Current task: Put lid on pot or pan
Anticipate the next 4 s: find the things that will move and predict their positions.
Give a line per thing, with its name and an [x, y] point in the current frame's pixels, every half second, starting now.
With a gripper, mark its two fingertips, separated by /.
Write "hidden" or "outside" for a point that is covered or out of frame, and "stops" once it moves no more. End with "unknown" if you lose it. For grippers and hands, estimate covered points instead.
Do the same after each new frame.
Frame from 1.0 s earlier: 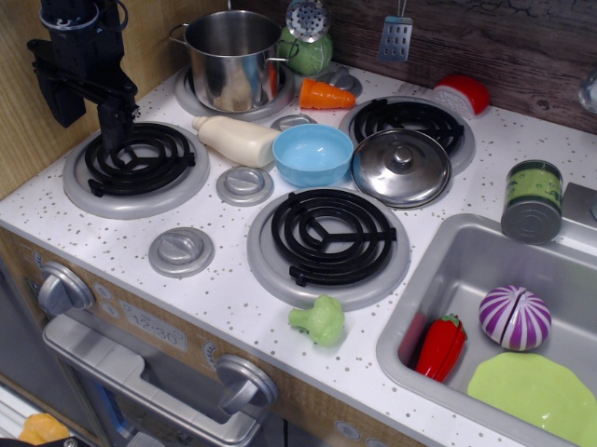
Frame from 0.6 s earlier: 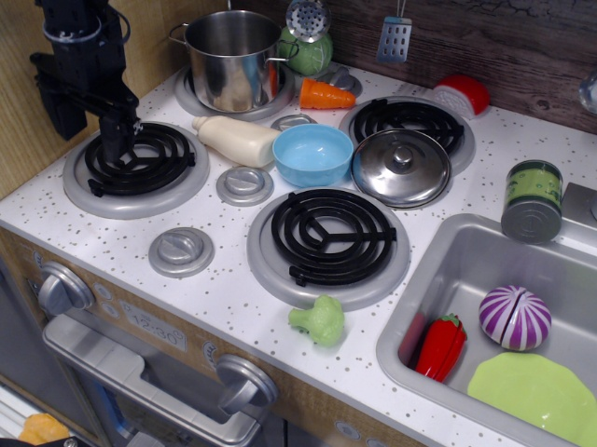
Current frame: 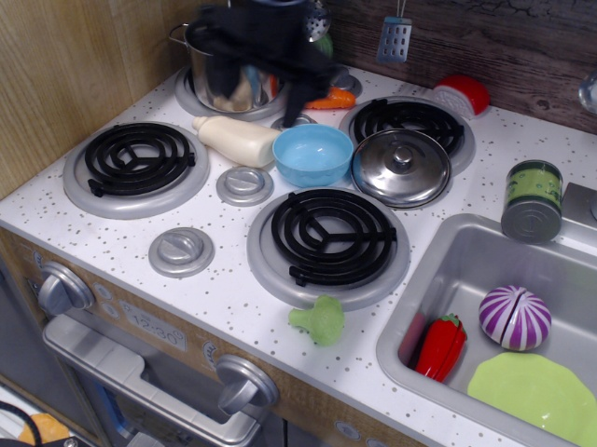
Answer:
steel pot lid: [401, 168] [401, 168] [401, 168] [401, 167] [399, 160] [386, 142] [332, 111] [227, 86] [188, 34]
black robot gripper: [224, 99]/[288, 126] [339, 137]/[399, 164] [371, 147]/[428, 170] [364, 155]/[416, 176] [375, 152]/[411, 167] [375, 135]/[397, 144] [321, 97]/[346, 107] [214, 80]/[236, 88] [174, 26]/[193, 33]

